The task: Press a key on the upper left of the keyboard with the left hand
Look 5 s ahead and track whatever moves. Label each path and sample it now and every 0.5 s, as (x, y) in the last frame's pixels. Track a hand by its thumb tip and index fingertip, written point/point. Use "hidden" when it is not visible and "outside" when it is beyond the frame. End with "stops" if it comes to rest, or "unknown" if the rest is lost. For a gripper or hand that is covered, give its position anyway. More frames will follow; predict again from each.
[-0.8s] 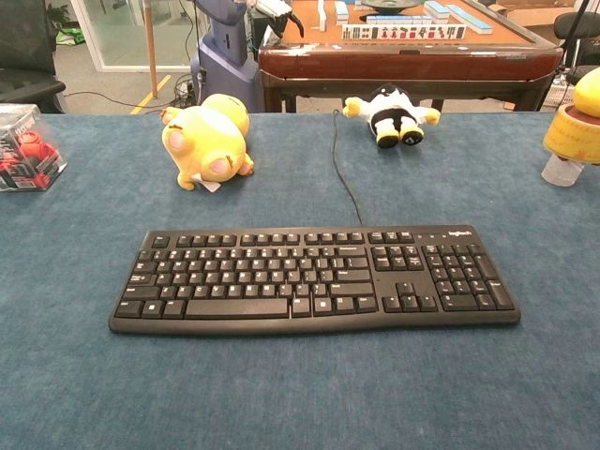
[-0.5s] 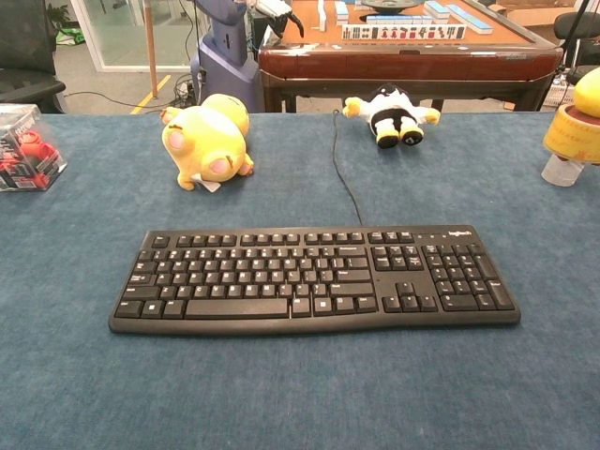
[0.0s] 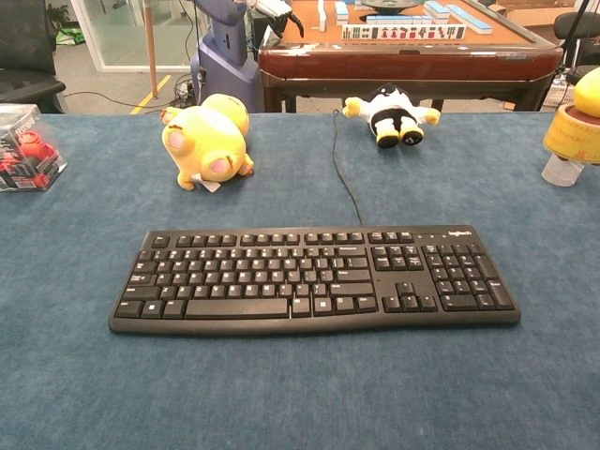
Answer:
white and black robot hand: outside (63, 268)/(138, 216) (81, 281)/(153, 234) (104, 293)/(171, 251) (113, 298)/(176, 258) (113, 298)/(174, 260) (118, 298)/(178, 261) (121, 300)/(180, 264) (122, 304)/(179, 268) (115, 290)/(173, 253) (91, 256)/(157, 212)

